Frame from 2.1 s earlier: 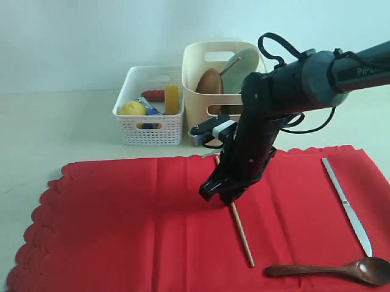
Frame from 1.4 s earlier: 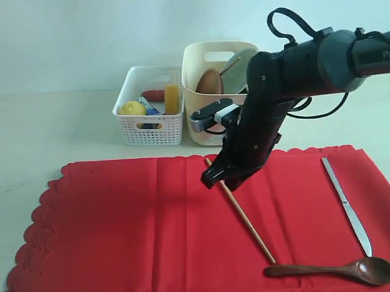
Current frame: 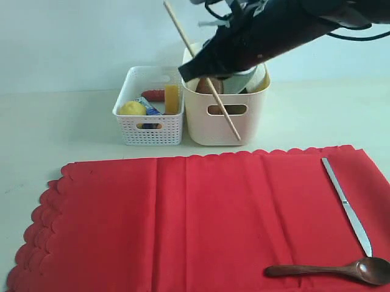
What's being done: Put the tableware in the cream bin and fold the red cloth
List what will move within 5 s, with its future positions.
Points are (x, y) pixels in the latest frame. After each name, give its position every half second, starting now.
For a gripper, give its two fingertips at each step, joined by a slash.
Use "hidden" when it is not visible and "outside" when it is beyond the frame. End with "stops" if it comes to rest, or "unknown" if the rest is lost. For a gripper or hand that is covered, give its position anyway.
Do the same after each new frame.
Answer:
wooden chopstick: (202, 71) (207, 15) (213, 36) (214, 54) (215, 63) (219, 70) stops
robot's right gripper: (197, 74)/(200, 73) (199, 5)/(203, 4) (211, 25)/(215, 25) (209, 51)/(213, 50) (196, 44)/(223, 37) (262, 22)/(295, 17) (311, 112)/(347, 102) (306, 165)/(335, 158) (340, 203)/(363, 194) (339, 209)/(356, 206) (347, 208)/(355, 206)

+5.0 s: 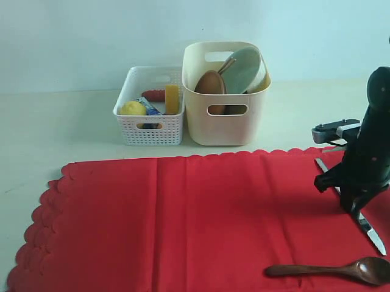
silver table knife: (351, 207) (346, 203) (342, 199) (339, 198) (338, 198) (338, 194) (332, 161) (281, 80) (235, 49) (190, 52) hidden
robot's right gripper: (347, 208)/(355, 206) (346, 184)/(354, 182) (332, 176)/(340, 174) (337, 202)/(337, 202) (322, 191)/(340, 186) (317, 187)/(331, 184) (327, 146)/(333, 145) (271, 62)/(275, 62) (230, 32)/(232, 32) (187, 40)/(189, 39) (185, 57)/(193, 54)

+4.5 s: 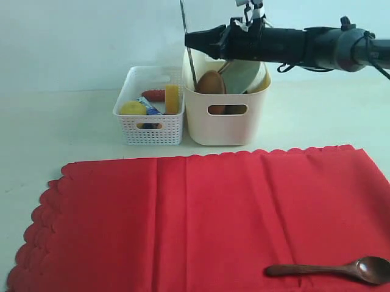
dark wooden spoon: (334, 270) (334, 270) (334, 270) (334, 270) (334, 270) (334, 270) (334, 270) (334, 271) (311, 222) (230, 83) (200, 26)
robot's right gripper: (187, 40)/(189, 39) (185, 57)/(193, 54) (214, 24)/(227, 24) (253, 46)/(269, 43) (264, 124)/(280, 118) (325, 269)/(326, 237) (325, 286)/(322, 252) (316, 274)/(316, 265) (305, 244)/(305, 237) (209, 42)/(215, 38) (192, 14)/(197, 14)

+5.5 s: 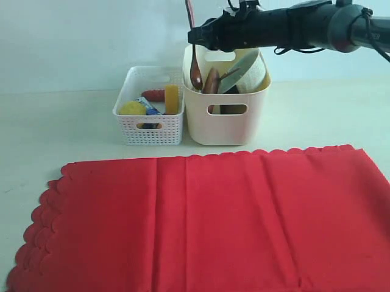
dark wooden spoon: (194, 44) (195, 80) (201, 88) stops
robot's right gripper: (188, 38)/(192, 38) (187, 53)/(204, 50) (229, 35)/(239, 33) (263, 36)/(263, 36) (335, 43)/(335, 43) outside outside outside stops

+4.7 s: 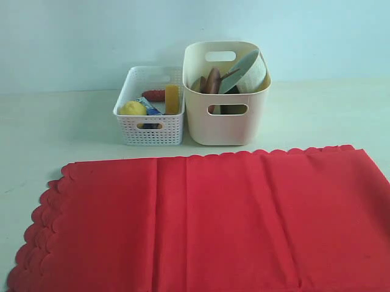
red scalloped cloth: (210, 223) (210, 223) (210, 223) (210, 223) (210, 223) (210, 223) (210, 223) (212, 223) (214, 222) (208, 220) (187, 219)
robot's left gripper: outside outside outside/(17, 198) (11, 252)/(51, 245) (23, 268)/(61, 260) (29, 268)/(66, 259) (31, 268)/(67, 260) (52, 265)/(86, 255) (99, 250)/(112, 245) (76, 213)/(77, 212) (17, 190)/(18, 189)
robot's right gripper: outside outside outside outside outside outside outside outside outside outside (383, 96)/(383, 95)

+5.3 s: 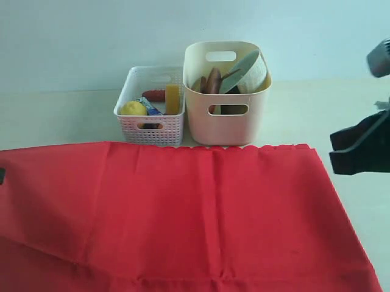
red scalloped cloth: (174, 219) (174, 217) (177, 217) (186, 210) (209, 220) (217, 222) (222, 223) (227, 222) (235, 223) stops
robot's left gripper: (19, 181)/(20, 180) (42, 155)/(43, 154) (78, 151)/(79, 150) (157, 115)/(158, 115) (326, 159)/(328, 159) (352, 223)/(354, 224) (375, 235)/(377, 236) outside outside (346, 278)/outside (207, 189)/(262, 241)
robot's right gripper: (334, 141)/(335, 141) (314, 211)/(314, 211) (316, 241)/(316, 240) (317, 253)/(317, 253) (311, 249)/(311, 249) (353, 250)/(353, 250) outside (386, 170)/(386, 169) (378, 167)/(378, 167) (366, 165)/(366, 165) (296, 167)/(312, 164)

